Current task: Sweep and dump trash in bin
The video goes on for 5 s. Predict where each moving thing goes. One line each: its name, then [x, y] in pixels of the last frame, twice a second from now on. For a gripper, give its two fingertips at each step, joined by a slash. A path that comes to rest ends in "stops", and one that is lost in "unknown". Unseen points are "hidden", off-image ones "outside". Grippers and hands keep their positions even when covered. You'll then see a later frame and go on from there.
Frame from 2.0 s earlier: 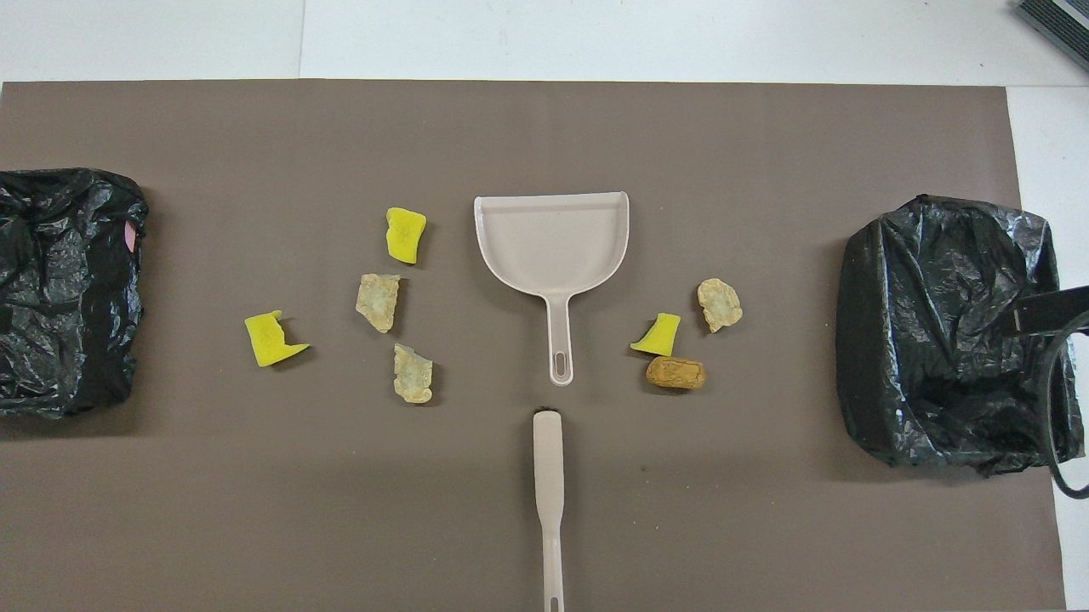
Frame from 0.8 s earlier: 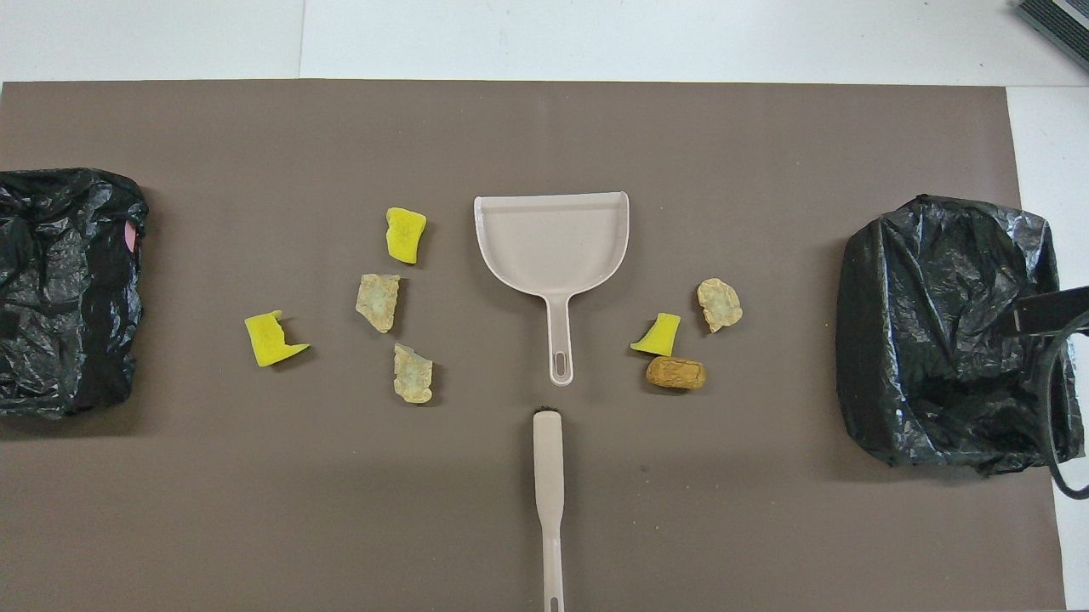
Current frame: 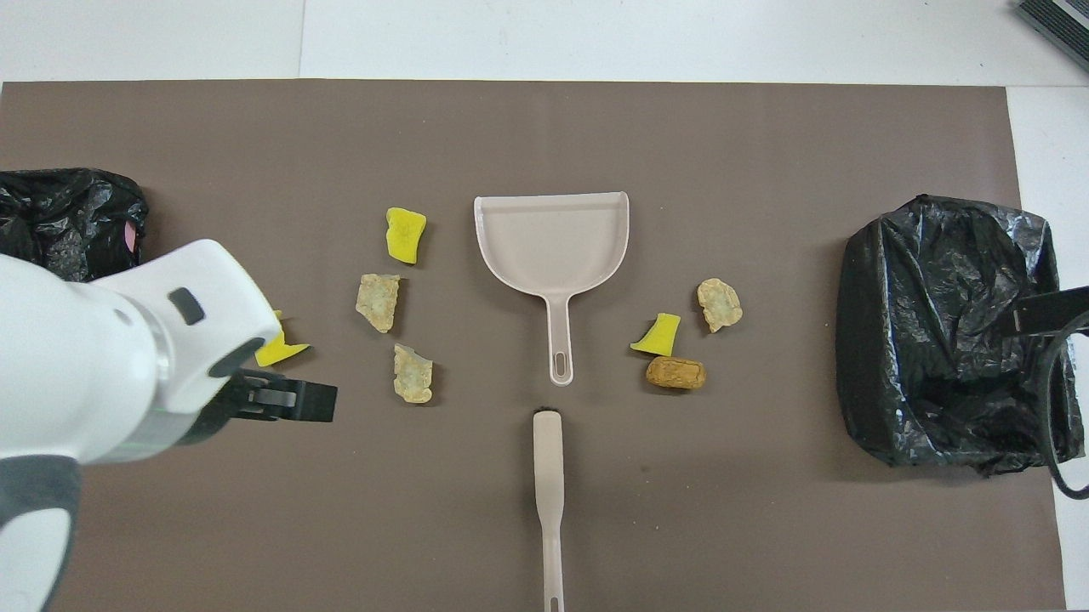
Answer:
beige hand brush: [550, 512] [550, 512] [550, 512] [550, 512] [550, 512] [550, 512] [552, 510] [506, 492] [426, 431] [362, 378] [306, 353]
striped bread piece: [378, 301] [378, 301] [378, 301] [378, 301] [378, 301] [378, 301] [378, 301] [378, 301] [375, 298] [350, 266] [341, 271]
striped bread piece: [412, 374] [412, 374] [412, 374] [412, 374] [412, 374] [412, 374] [412, 374] [412, 374] hidden [351, 388] [350, 387]
robot's left gripper: [315, 399]/[214, 388] [491, 476]/[404, 465] [567, 539]/[491, 534] [583, 565]/[515, 559] [580, 564]/[514, 558] [576, 561]/[525, 556] [564, 553]/[545, 551] [518, 531]/[499, 532] [445, 465]/[426, 468] [376, 401]/[357, 404] [326, 379]/[306, 384]
robot's right gripper: outside/[1009, 322] outside/[1009, 322] outside/[1003, 323] [1034, 312]/[943, 318] [912, 284]/[832, 294] [886, 280]/[807, 289] [866, 278]/[788, 285] [855, 278]/[778, 282] [776, 277]/[701, 277] [702, 281]/[632, 280] [621, 300]/[555, 300]

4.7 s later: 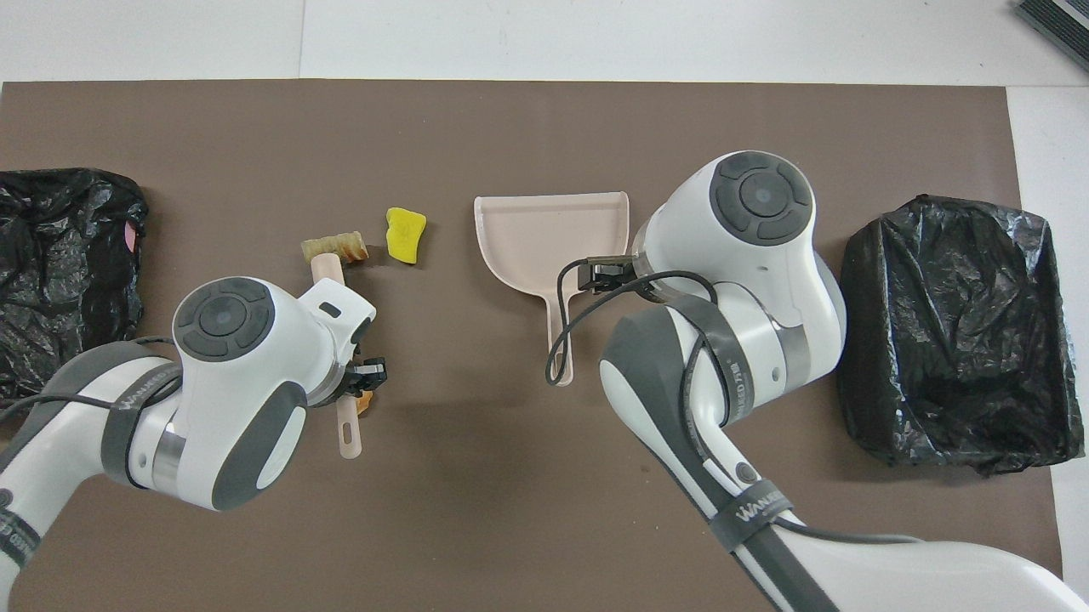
beige dustpan: [553, 269] [553, 269] [553, 269] [556, 267] [553, 254] [553, 262] [565, 278] [547, 309] [531, 331] stops
beige hand brush: [337, 355] [277, 352] [221, 353] [236, 384] [286, 394] [312, 396] [313, 392] [315, 391] [339, 394] [396, 403] [434, 392]
L-shaped yellow sponge scrap: hidden hidden [272, 340] [274, 340] [322, 348] [351, 347] [352, 344] [353, 343] [374, 344] [437, 352] [490, 364]
striped bread piece: [335, 248] [346, 293] [356, 332] [356, 332] [361, 328] [384, 330] [386, 330] [387, 330] [404, 330] [468, 325] [533, 316]
striped bread piece: [351, 388] [350, 387] [349, 386] [349, 386] [351, 386] [365, 389] [366, 389] [367, 389] [385, 393] [412, 398] hidden
robot's left gripper: [354, 386]/[335, 390] [294, 375]/[274, 381] [242, 383]/[222, 391] [256, 413]/[236, 419] [299, 424]/[279, 427] [326, 426]/[306, 428] [326, 420]/[306, 422] [327, 421]/[308, 423] [344, 424]/[324, 427] [410, 435]/[391, 436] [452, 425]/[433, 423]
robot's right gripper: [665, 286]/[597, 285] [596, 318]/[533, 319] [582, 324]/[546, 325] [575, 327]/[554, 328] [590, 315]/[569, 321] [622, 315]/[604, 328] [649, 300]/[639, 319] [627, 316]/[622, 337] [607, 334]/[602, 355] stops

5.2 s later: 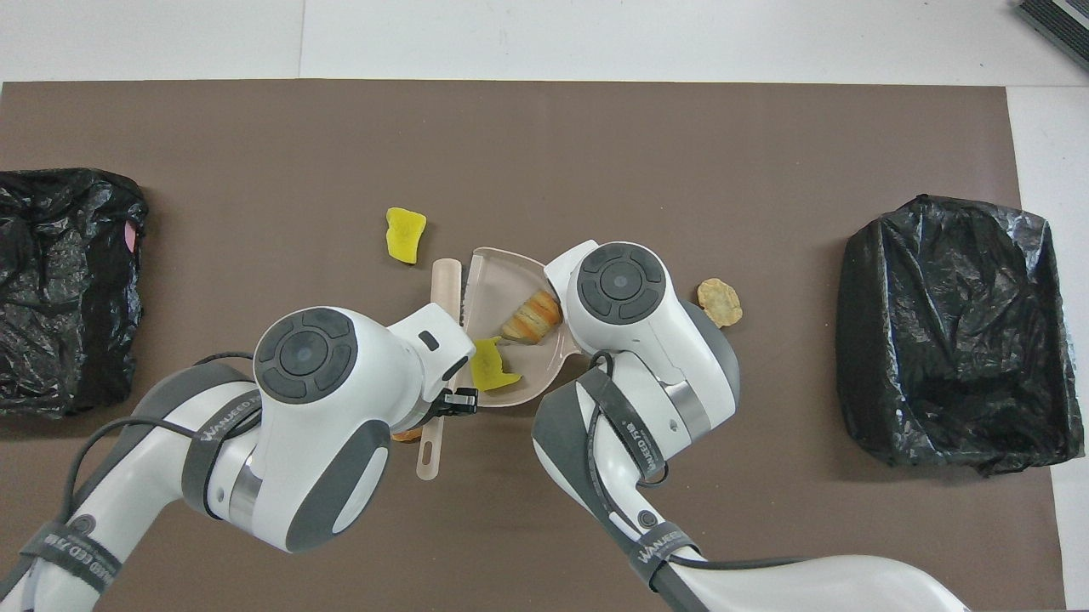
beige hand brush: [437, 369] [381, 409] [369, 465] [400, 460] [422, 430] [446, 407] [472, 378] [426, 338] [341, 255] [303, 211] [332, 247]
L-shaped yellow sponge scrap: [490, 364] [490, 364] [490, 364] [490, 364] [491, 364] [503, 360] [532, 346] stops
striped bread piece: [408, 413] [410, 411] [410, 411] hidden hidden hidden [493, 372] stops
robot's left gripper: [446, 404]/[426, 403] [402, 438]/[383, 444] [395, 491]/[377, 501] [431, 486]/[415, 499] [447, 450]/[431, 459] [465, 439]/[446, 440] [484, 411]/[466, 411] [433, 372]/[414, 370] [333, 292]/[316, 286] [288, 246]/[271, 238] [317, 279]/[301, 270]

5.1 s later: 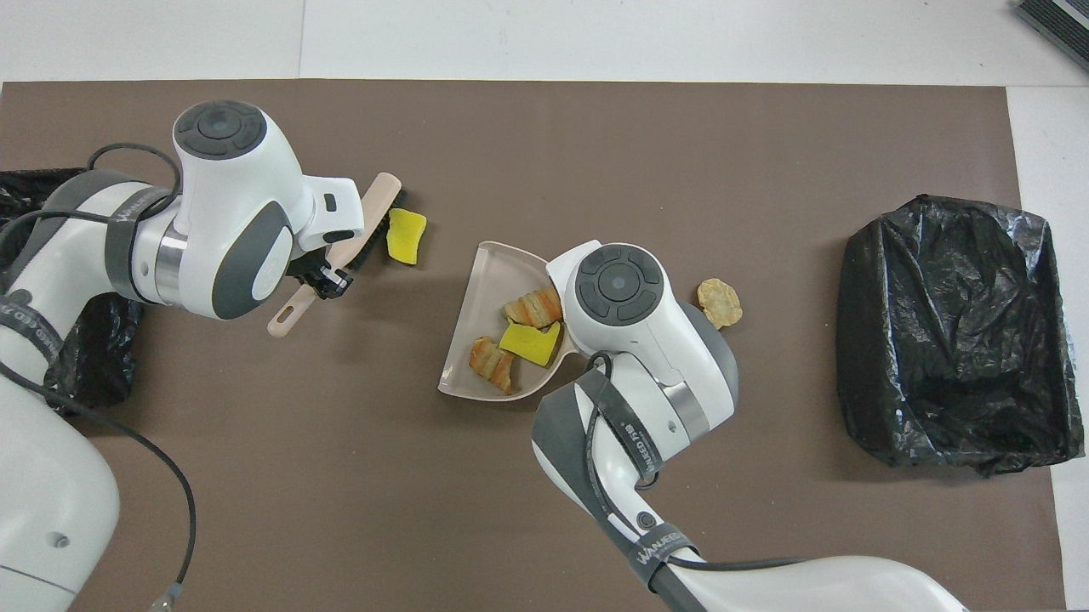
beige hand brush: [339, 255] [400, 299] [432, 329] [435, 333] [427, 332] [455, 358] [470, 404] [466, 467] [470, 501] [475, 525] [483, 546]
yellow sponge scrap: [405, 235] [461, 292] [483, 310] [481, 305] [474, 294] [496, 309] [502, 325] [487, 360] [473, 365] [463, 364] [463, 364]
striped bread piece: [492, 364] [492, 364] [492, 366] [492, 366] [492, 363] [497, 366] hidden [524, 365] stops
robot's left gripper: [325, 290]/[309, 281] [385, 332]/[371, 322] [432, 366]/[415, 359] [438, 364]/[419, 362] [435, 364]/[415, 364] [463, 392]/[444, 391] [481, 430]/[462, 427] [469, 495]/[449, 492] [457, 546]/[436, 542] [457, 578]/[436, 574] [486, 599]/[465, 598]

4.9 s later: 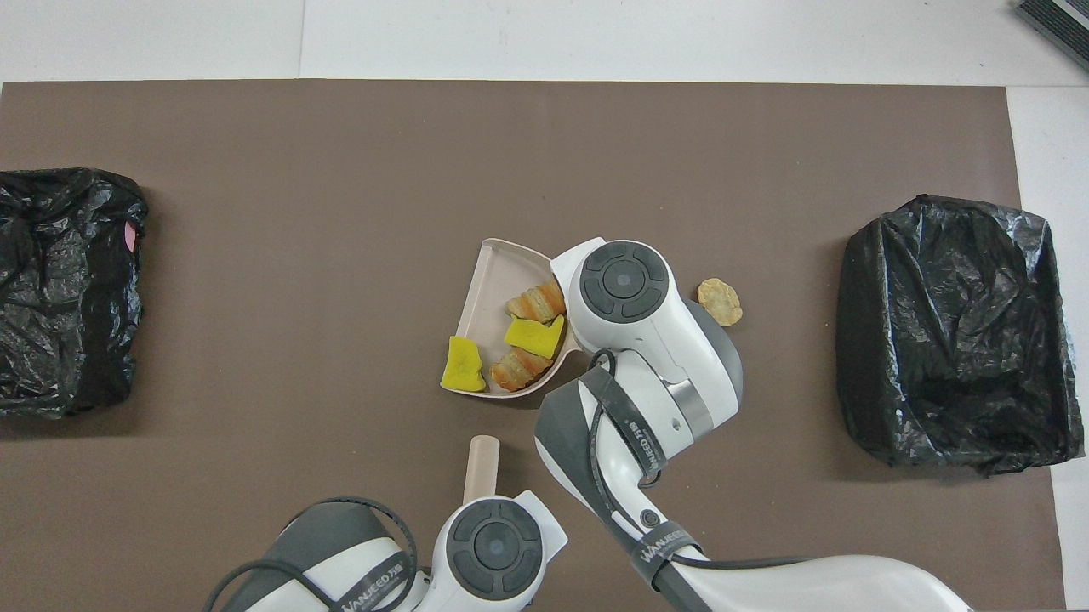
beige dustpan: [531, 325] [531, 325] [571, 291] [671, 258] [874, 265] [1058, 326] [1081, 347] [1072, 337] [1069, 328] [1038, 311] [911, 268]
beige hand brush: [476, 542] [503, 558] [513, 567] [517, 571] stops
yellow sponge scrap: [463, 364] [463, 364] [497, 326] [587, 292] [780, 296] [973, 363] [995, 395] [986, 410] stops
L-shaped yellow sponge scrap: [534, 337] [534, 337] [575, 306] [675, 277] [872, 285] [1059, 347] [1078, 361] [1043, 349] [1014, 345] hidden [1028, 348]
striped bread piece: [538, 303] [538, 303] [581, 270] [683, 240] [880, 246] [1064, 307] [1079, 324] [1026, 304] [982, 296] [982, 296] hidden
striped bread piece: [519, 367] [519, 367] [557, 337] [649, 310] [843, 319] [1036, 380] [1060, 402] [1006, 400] [936, 406] stops
robot's left gripper: [479, 592]/[459, 591] outside outside outside outside [543, 595]/[486, 597] [509, 493]/[438, 488] [399, 386]/[319, 376] [345, 357]/[261, 351] [321, 346]/[237, 344] [313, 346]/[230, 340]
robot's right gripper: [609, 334]/[603, 354] [609, 334]/[603, 354] [646, 311]/[638, 331] [750, 285]/[738, 307] [994, 306]/[982, 329] outside outside outside outside outside [1034, 306]/[1015, 330]

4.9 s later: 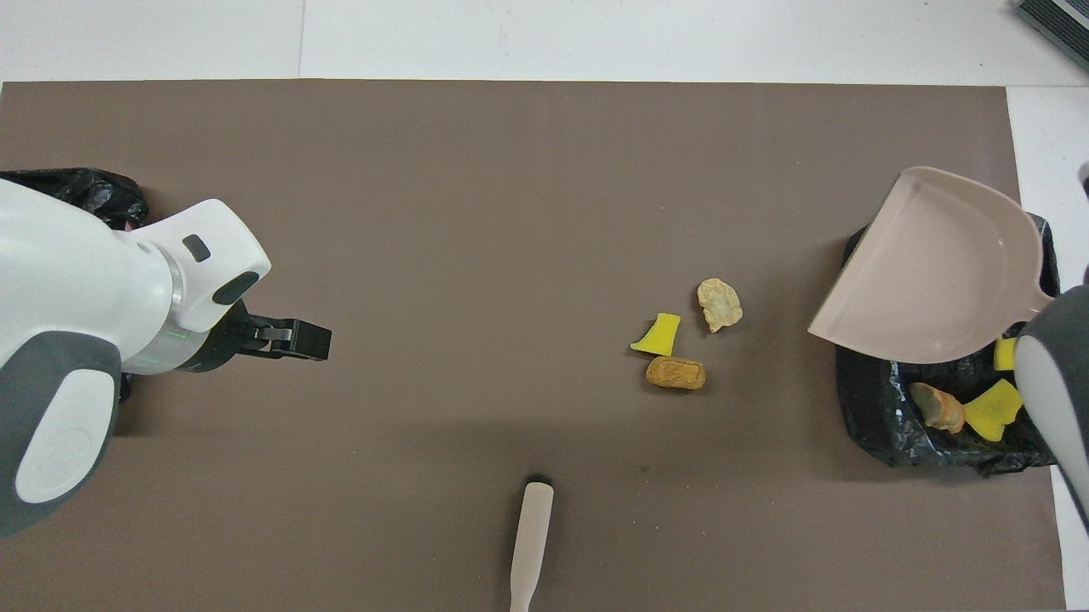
beige dustpan: [953, 274] [772, 248] [640, 258] [537, 270] [509, 279] stops
robot's left gripper: [316, 346]/[232, 341] [312, 345]/[229, 339] [267, 306]/[176, 297] [185, 308]/[82, 292] [144, 294]/[40, 273] [93, 287]/outside [68, 291]/outside [76, 290]/outside [159, 274]/[60, 250] [310, 282]/[222, 257] [369, 281]/[285, 257]
robot's right gripper: outside/[1075, 333] [861, 314]/[838, 331] [661, 313]/[637, 318] [543, 340]/[521, 337] [521, 342]/[500, 341] [531, 342]/[494, 346] [594, 335]/[527, 338] [616, 420]/[540, 422] [572, 569]/[498, 560] outside/[492, 603] outside

